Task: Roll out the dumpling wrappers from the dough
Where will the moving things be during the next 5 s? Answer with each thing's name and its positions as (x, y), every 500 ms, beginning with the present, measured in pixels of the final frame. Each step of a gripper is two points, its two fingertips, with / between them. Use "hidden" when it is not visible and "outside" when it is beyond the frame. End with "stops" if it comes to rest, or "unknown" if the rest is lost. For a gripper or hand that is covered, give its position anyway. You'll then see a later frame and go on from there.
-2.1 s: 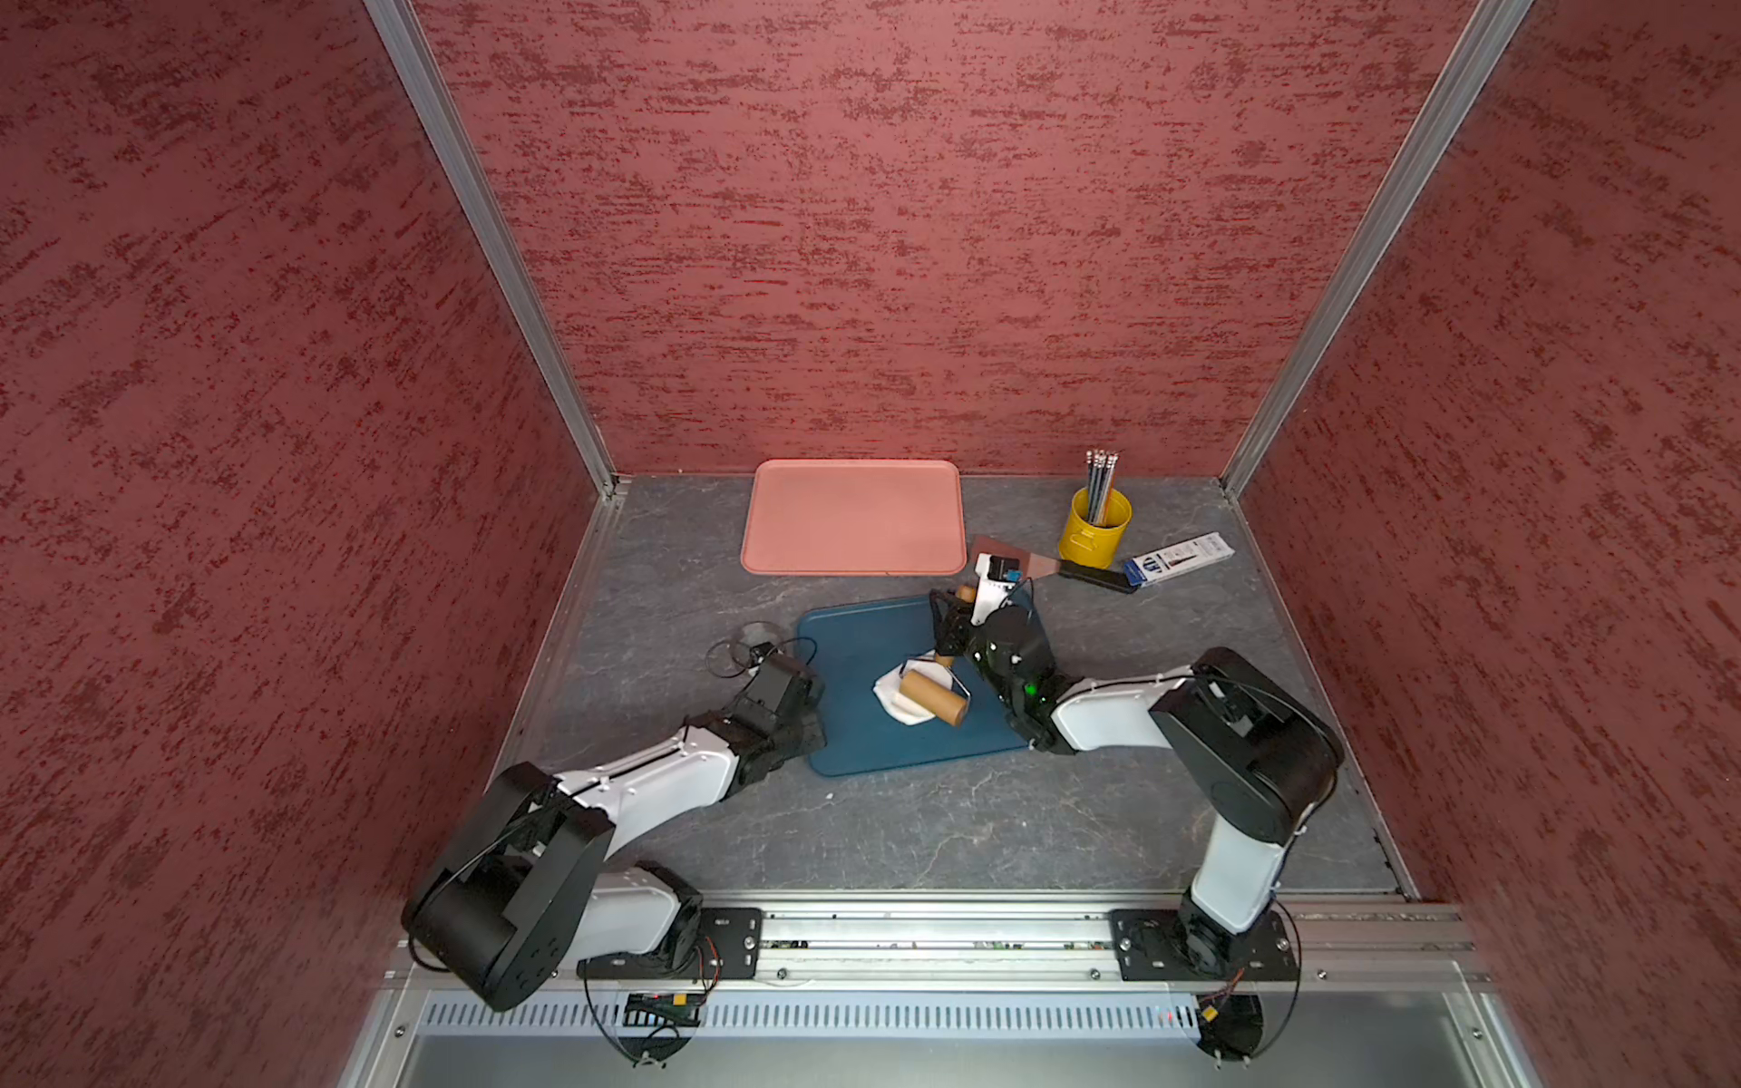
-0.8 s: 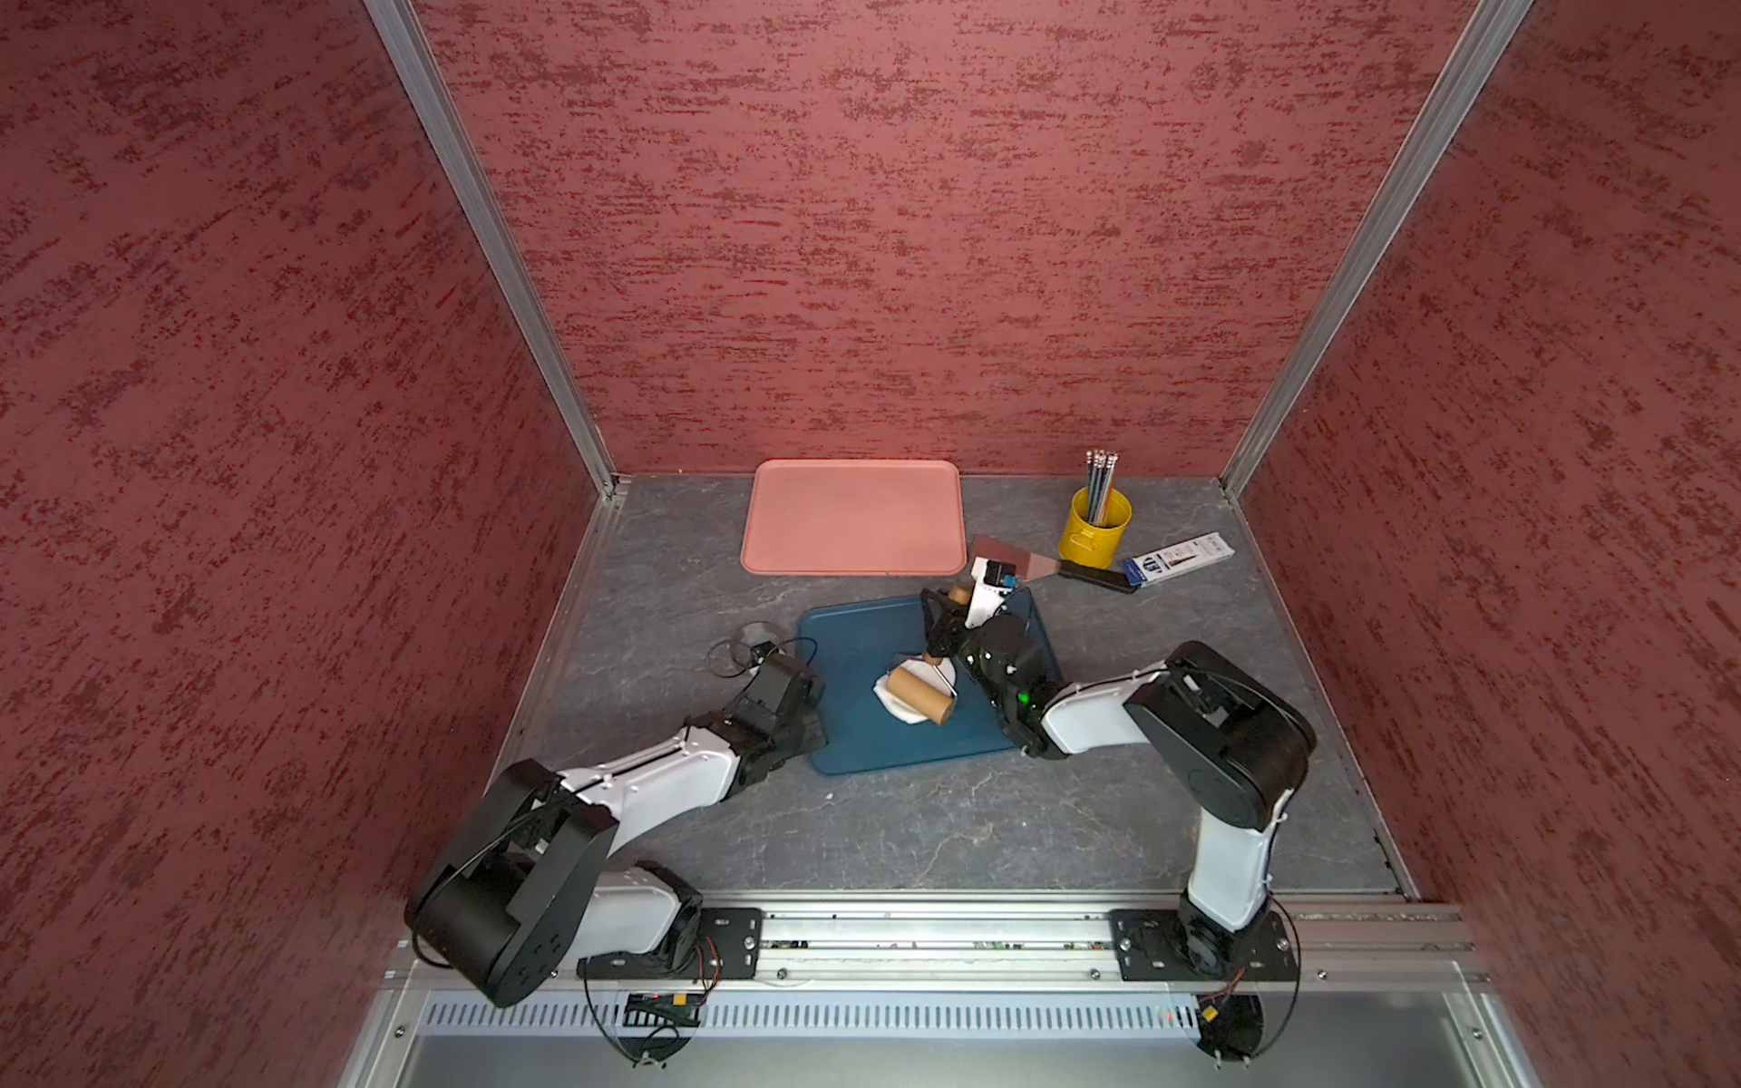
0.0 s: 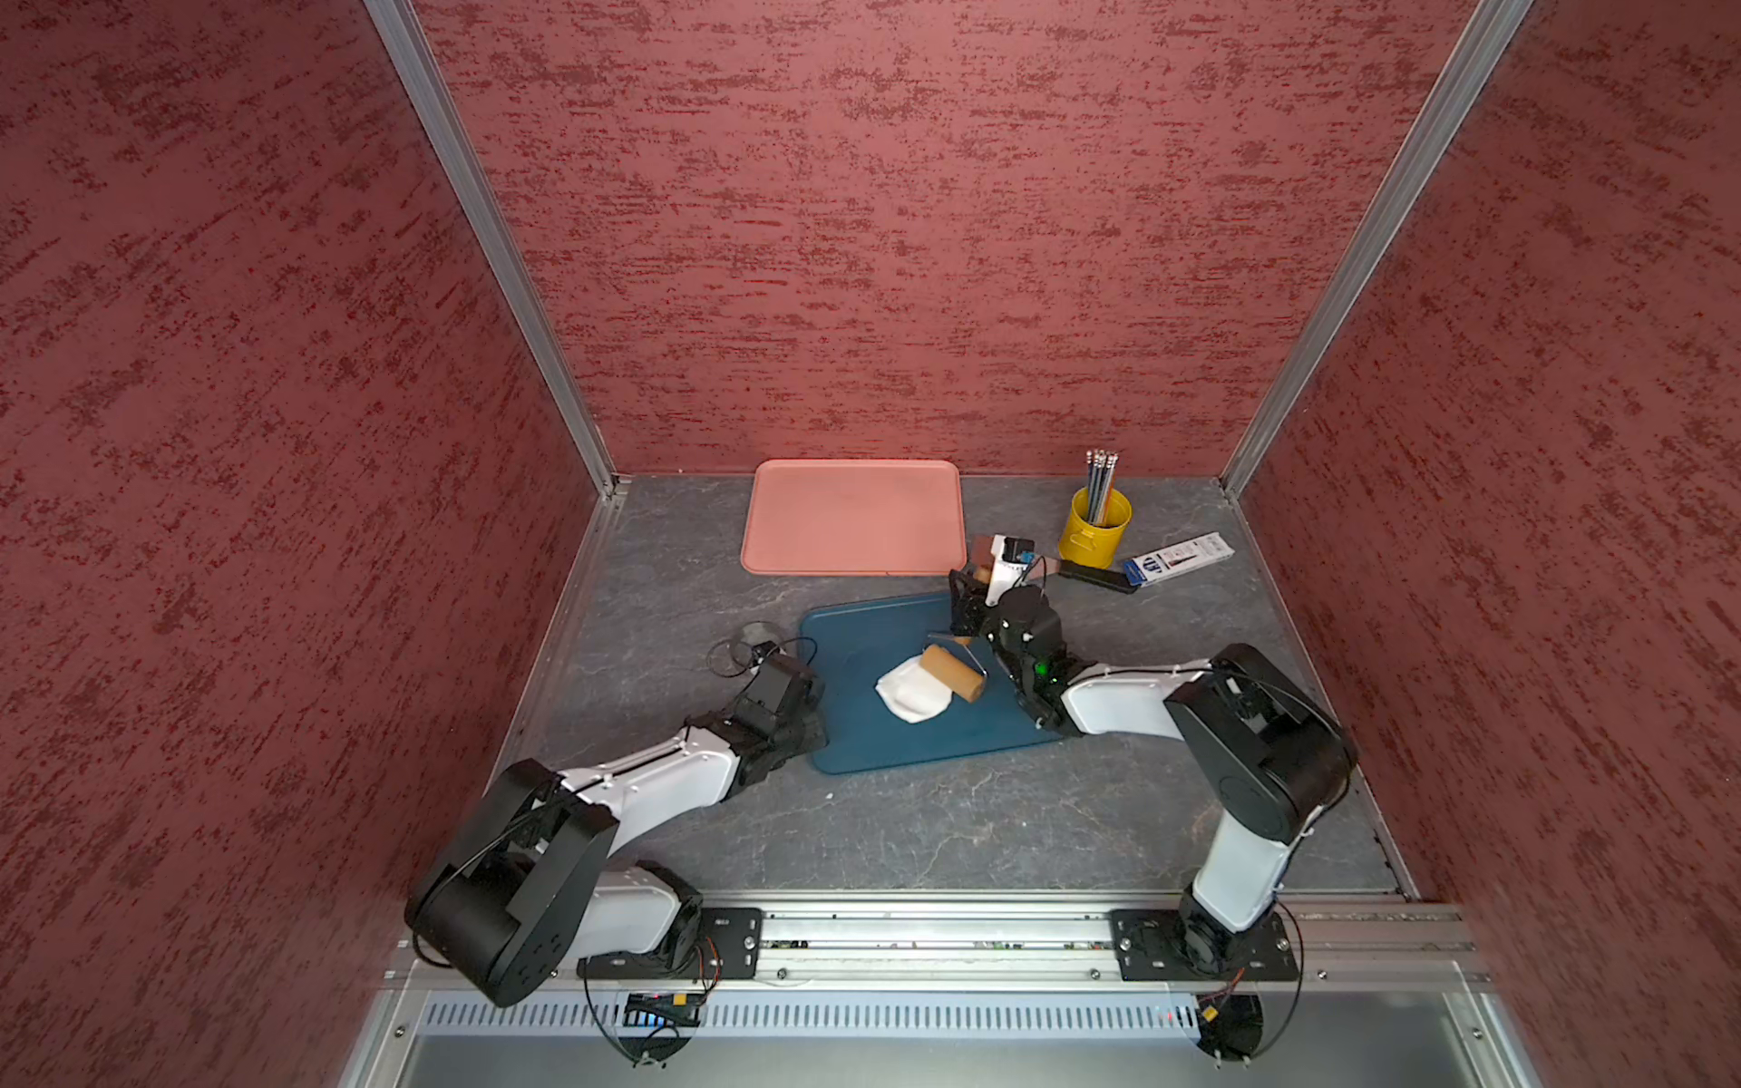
wooden dough roller: (960, 647) (960, 645) (955, 657) (958, 661) (933, 661) (933, 669) (943, 644) (953, 620) (945, 631) (934, 651) (922, 671)
robot's left gripper: (806, 721)/(808, 720) (787, 694)/(823, 689) (909, 607)/(948, 629) (959, 617)/(971, 626) (937, 621)/(949, 634) (944, 634)/(955, 650) (944, 634)/(954, 651) (851, 624)/(884, 632) (800, 736)/(824, 733) stops
robot's right gripper: (955, 573)/(970, 574) (955, 568)/(970, 569) (936, 566)/(952, 568) (937, 570)/(954, 572) (932, 582)/(972, 585) (934, 610)/(955, 610) (934, 618)/(949, 618) (970, 587)/(988, 587) (954, 613)/(971, 616) (934, 635)/(951, 639) (930, 635)/(947, 640)

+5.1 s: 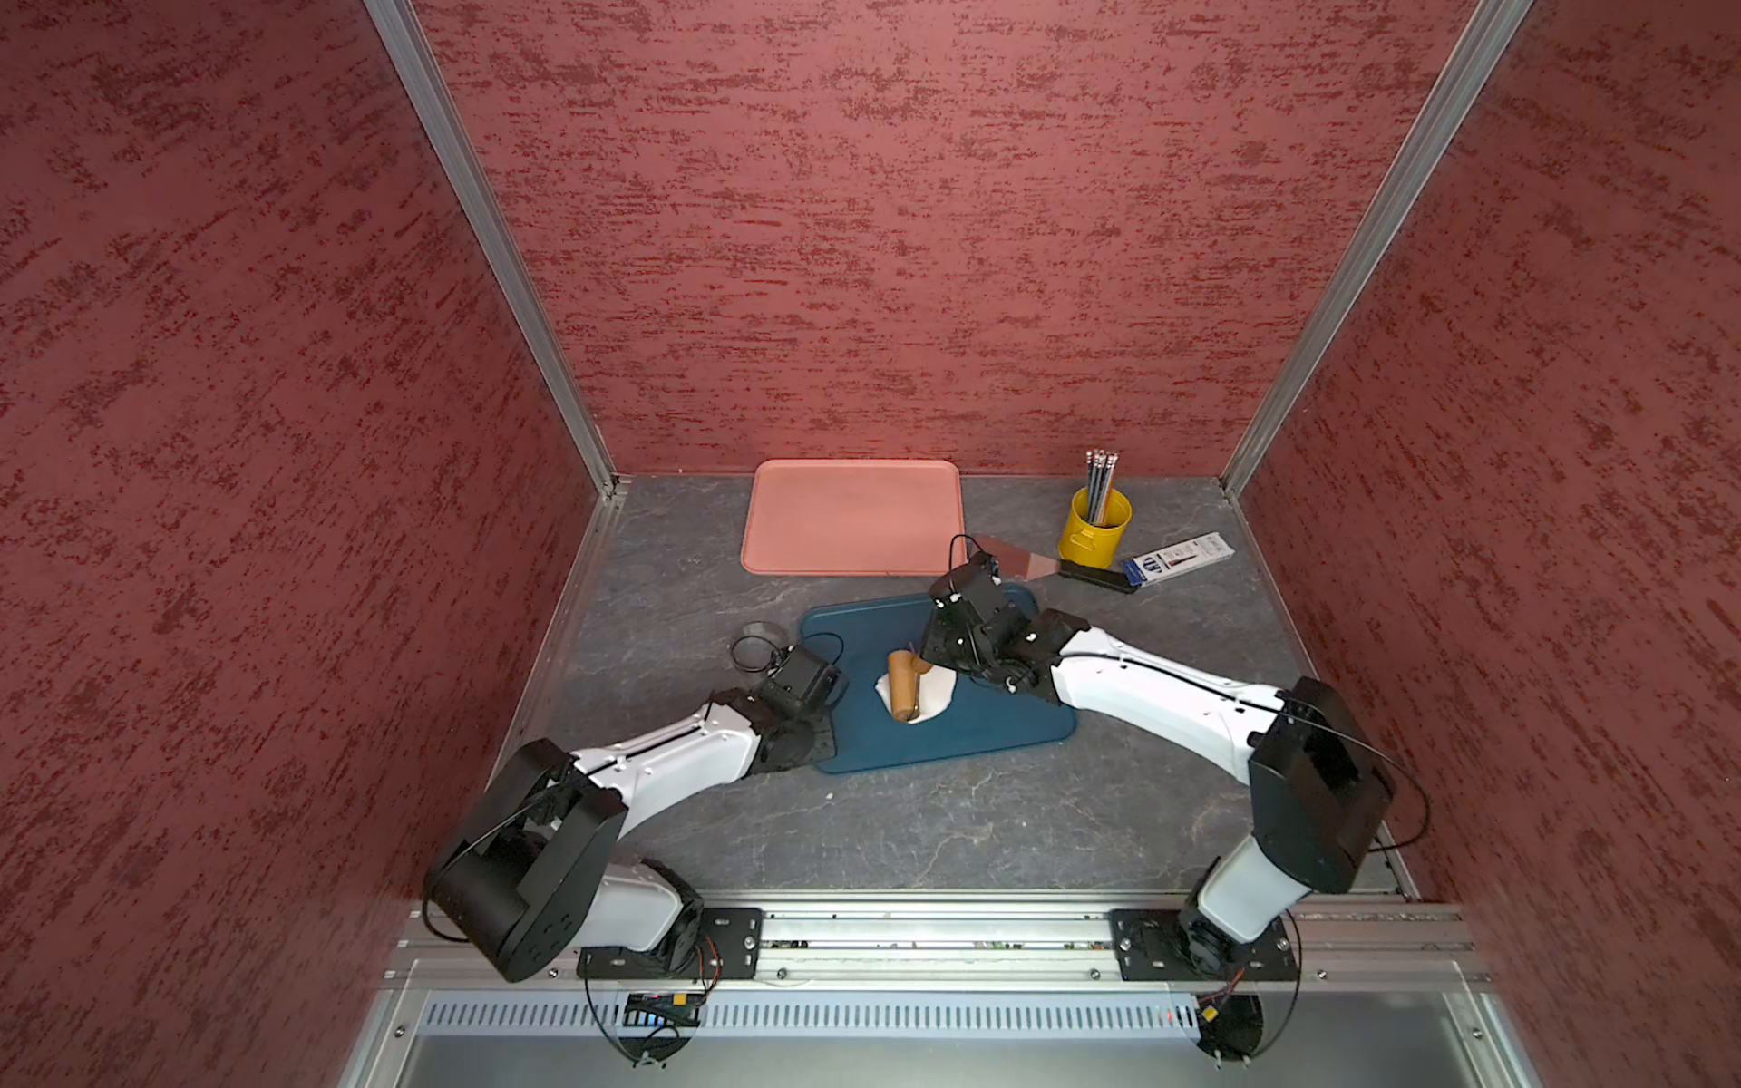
wooden dough roller: (919, 675) (926, 670) (932, 665) (930, 662) (934, 658) (932, 656) (949, 647) (951, 646) (955, 640) (944, 642) (941, 646)

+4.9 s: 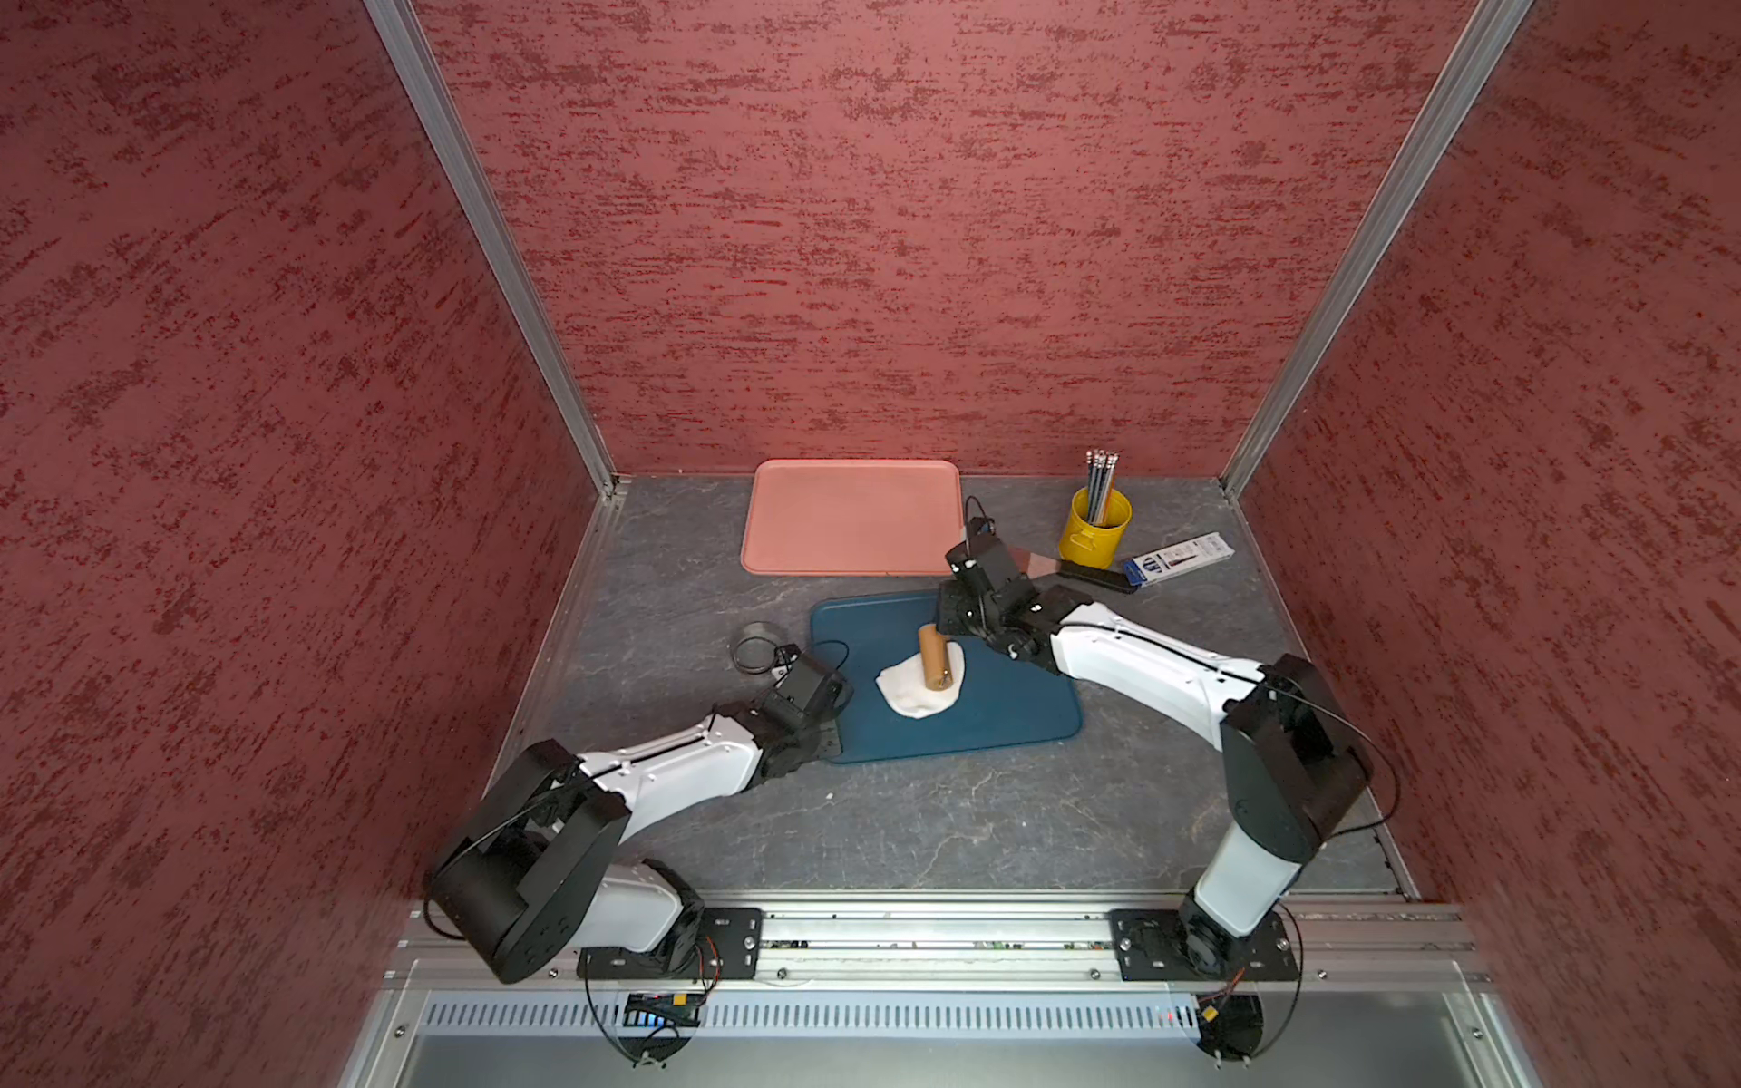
wooden dough roller: (944, 645) (930, 651) (931, 660) (930, 669) (920, 678) (921, 682) (914, 682) (913, 672) (914, 659) (938, 649) (962, 641)

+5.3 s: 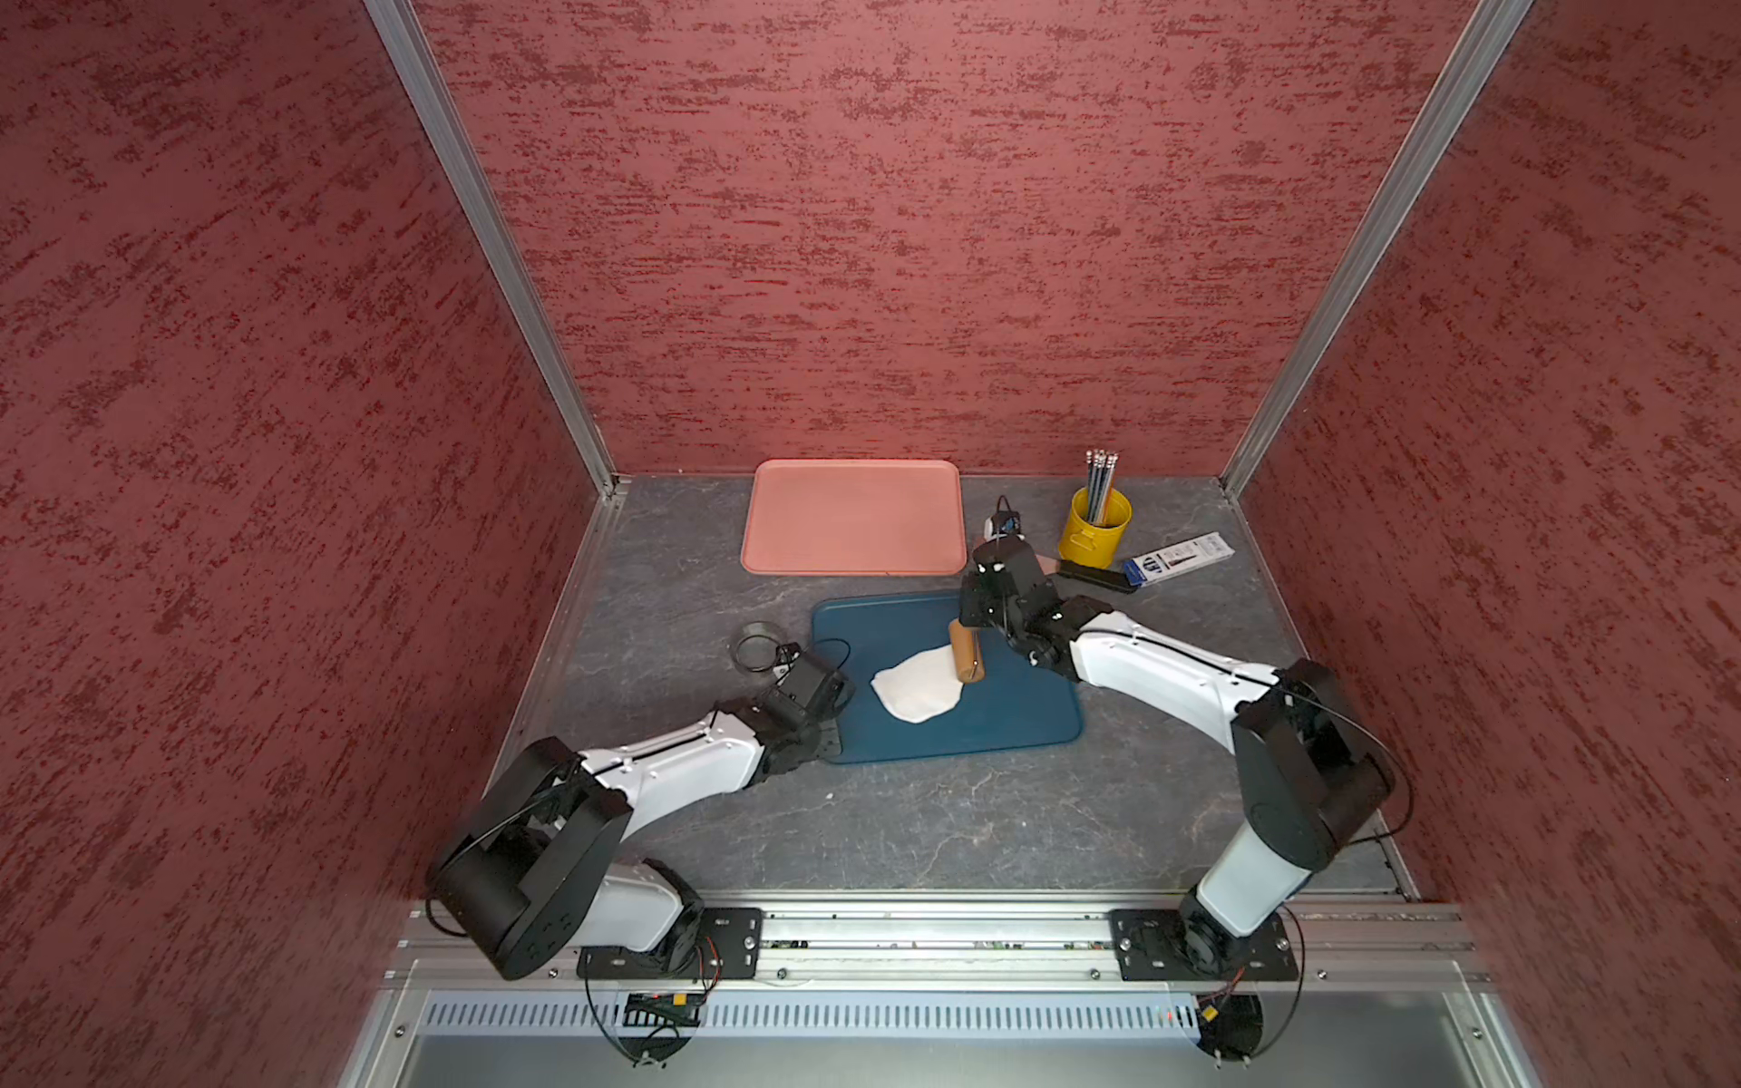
wooden dough roller: (977, 636) (940, 653) (905, 670) (896, 677) (917, 666) stops
robot's right gripper: (969, 590)/(986, 590) (948, 609)/(965, 607) (922, 616)/(939, 615) (892, 631)/(909, 630) (913, 623)/(929, 623) (913, 619)/(930, 620) (947, 604)/(965, 605) (958, 603)/(975, 604) (959, 603)/(977, 604) (939, 611)/(956, 611) (915, 619)/(932, 619)

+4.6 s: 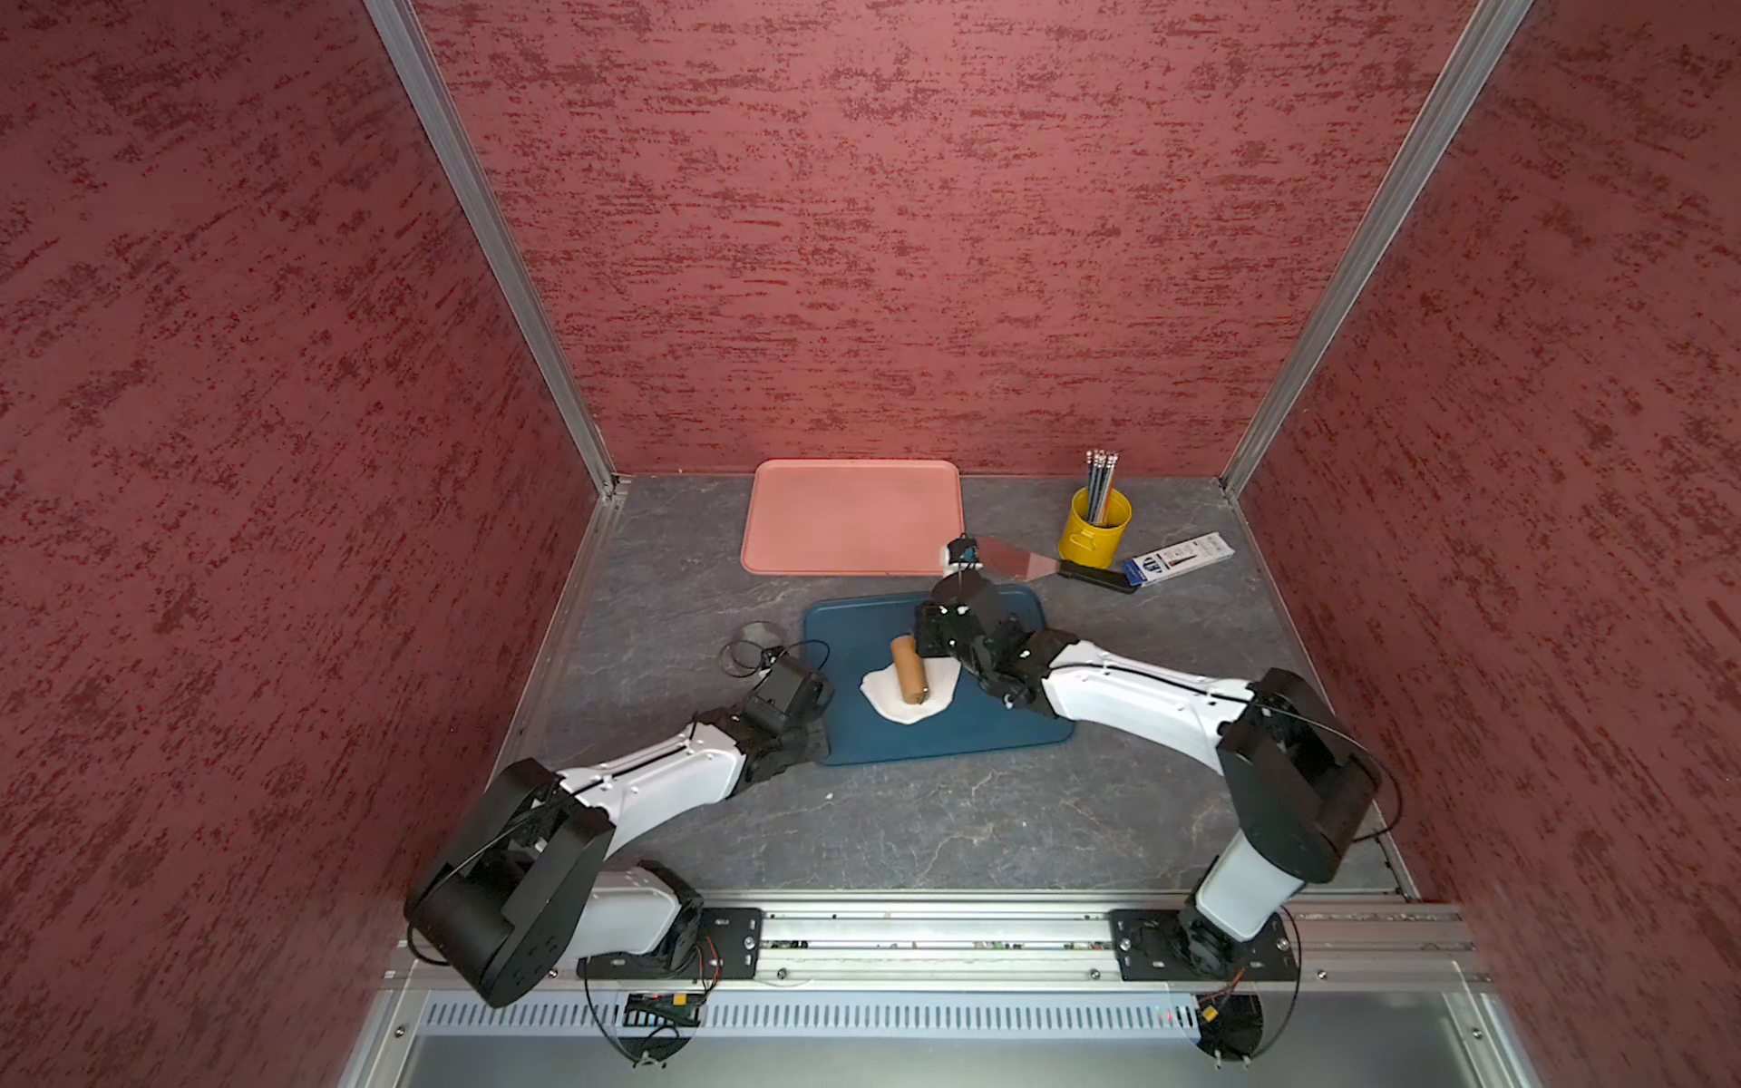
wooden dough roller: (925, 658) (909, 664) (914, 669) (920, 673) (941, 678) (1020, 680) (1100, 682) (1149, 685) stops
robot's left gripper: (807, 732)/(809, 731) (807, 731)/(809, 731) (817, 728)/(819, 728) (815, 728)/(817, 727) (813, 727)/(816, 727) (794, 715)/(813, 711) (791, 683)/(812, 678) (784, 674)/(809, 667) (701, 646)/(728, 630) (708, 658)/(728, 648) (727, 638)/(738, 634)
robot's right gripper: (916, 617)/(933, 617) (897, 624)/(914, 623) (895, 629)/(912, 630) (915, 635)/(929, 637) (926, 624)/(941, 626) (1070, 573)/(1083, 581) (1198, 642)/(1206, 656) (1192, 662)/(1217, 698) (1180, 648)/(1234, 696) (1056, 639)/(1118, 659) (1047, 645)/(1110, 662)

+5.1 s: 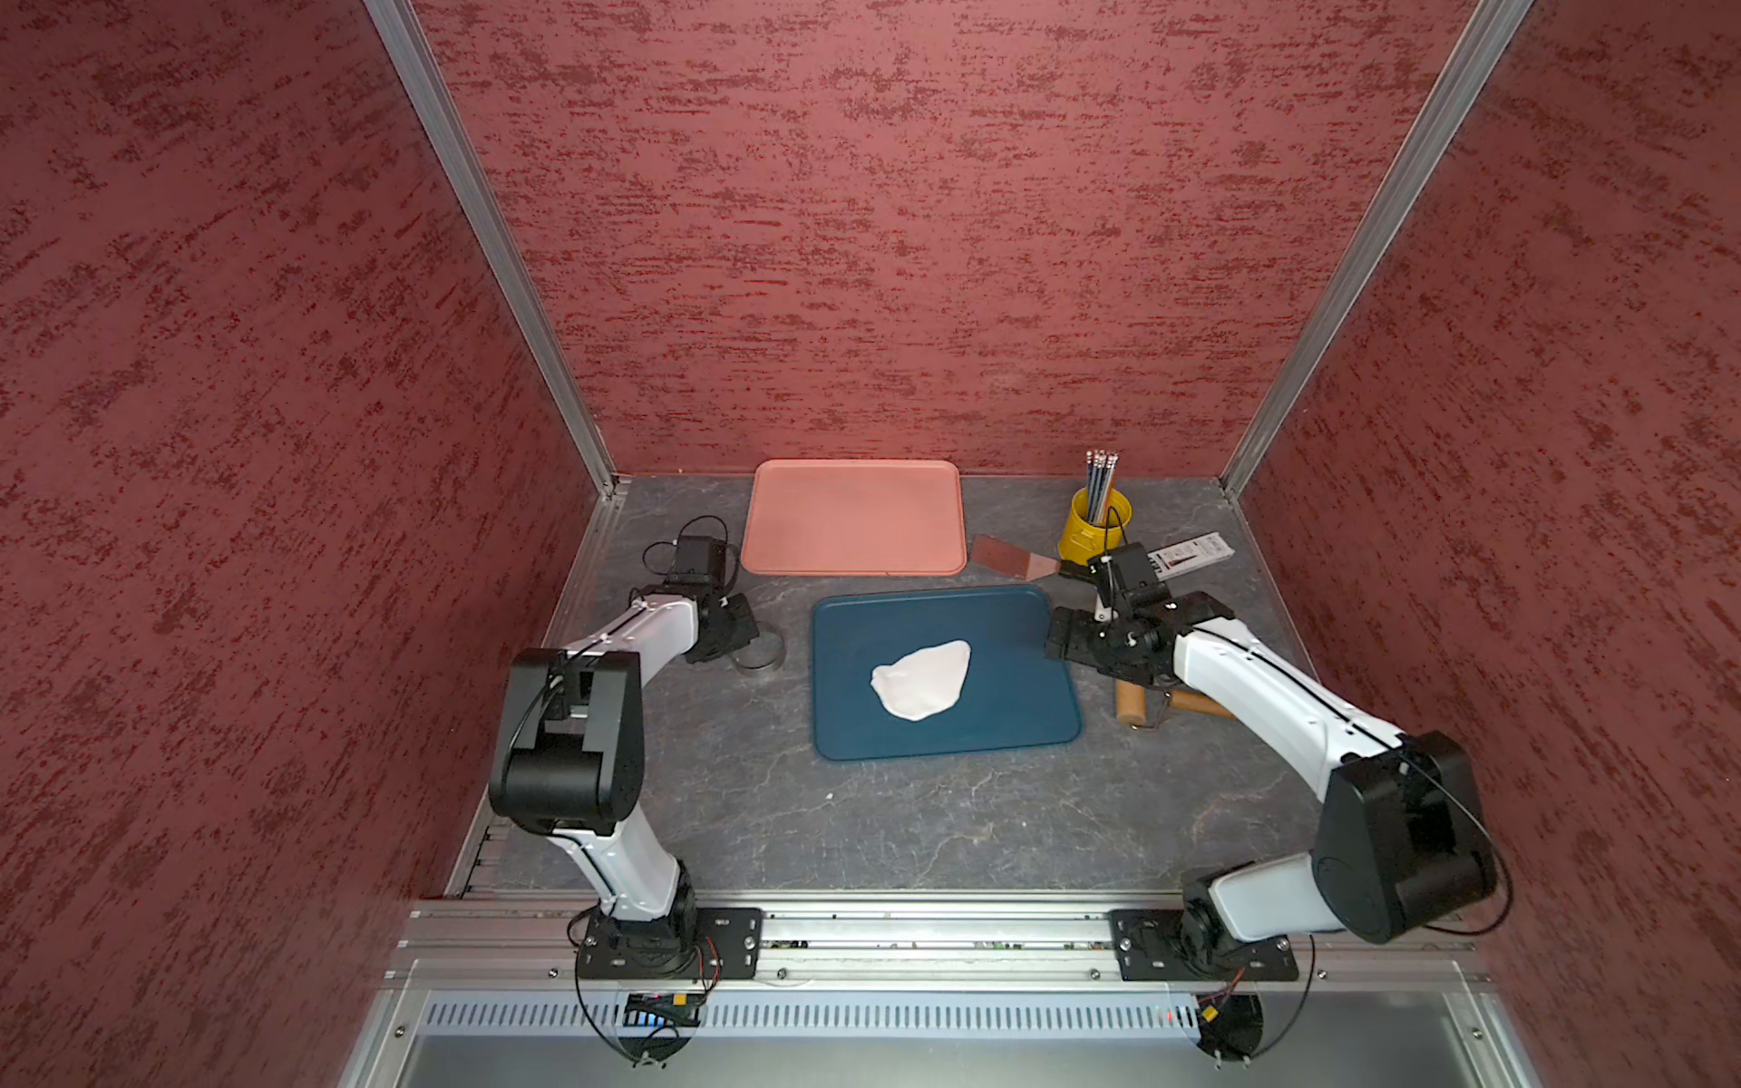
metal ring cutter: (759, 647) (759, 647) (759, 647) (759, 647) (802, 651) (909, 659) (927, 667) stops
robot's left gripper: (730, 637)/(740, 633) (738, 649)/(744, 648) (723, 646)/(737, 642) (727, 655)/(733, 653) (736, 645)/(738, 645) (892, 634)/(893, 634) (898, 662)/(899, 663) stops
robot's right gripper: (1047, 645)/(1110, 661) (1046, 645)/(1109, 661) (1045, 645)/(1109, 660) (1044, 648)/(1106, 663) (1044, 651)/(1107, 664) (1043, 653)/(1097, 661) (997, 670)/(1036, 675) (955, 675)/(985, 679) (940, 664)/(964, 668) stops

